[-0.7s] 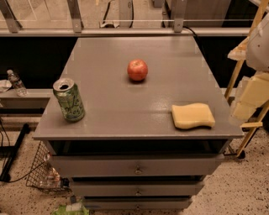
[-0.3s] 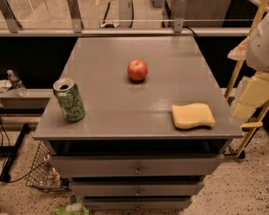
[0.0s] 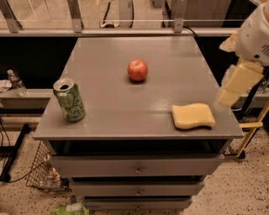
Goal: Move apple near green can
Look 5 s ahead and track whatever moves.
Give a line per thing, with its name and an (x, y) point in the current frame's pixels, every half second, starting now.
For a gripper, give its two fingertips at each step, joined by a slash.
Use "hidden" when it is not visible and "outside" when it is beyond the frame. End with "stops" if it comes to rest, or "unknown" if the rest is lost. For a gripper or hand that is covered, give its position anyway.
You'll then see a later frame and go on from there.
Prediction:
red apple: (137, 70) (137, 70) (137, 70) (137, 70) (137, 70) (137, 70) (137, 70) (137, 70) (135, 71) (132, 66) (120, 70)
robot gripper: (218, 108)/(219, 95) (178, 82)/(182, 73) (158, 76)/(163, 67) (146, 79)/(152, 68) (135, 81)/(140, 69) (127, 83)/(133, 70) (123, 83)/(129, 68) (123, 79)/(129, 65) (125, 76)/(129, 65) (124, 73)/(127, 59) (115, 80)/(116, 60)

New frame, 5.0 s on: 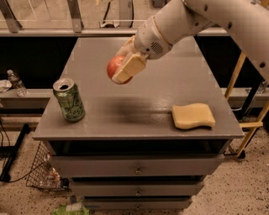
red apple: (120, 70) (115, 75) (109, 79) (102, 85) (97, 92) (97, 99) (98, 102) (97, 102) stops
robot gripper: (115, 80)/(116, 60) (111, 85)/(110, 64) (106, 89)/(104, 68) (100, 96)/(95, 74) (95, 103)/(90, 82) (95, 110)/(90, 89) (96, 113)/(91, 92) (95, 113)/(90, 92) (95, 115)/(90, 89) (100, 117)/(95, 86) (115, 117)/(113, 87)

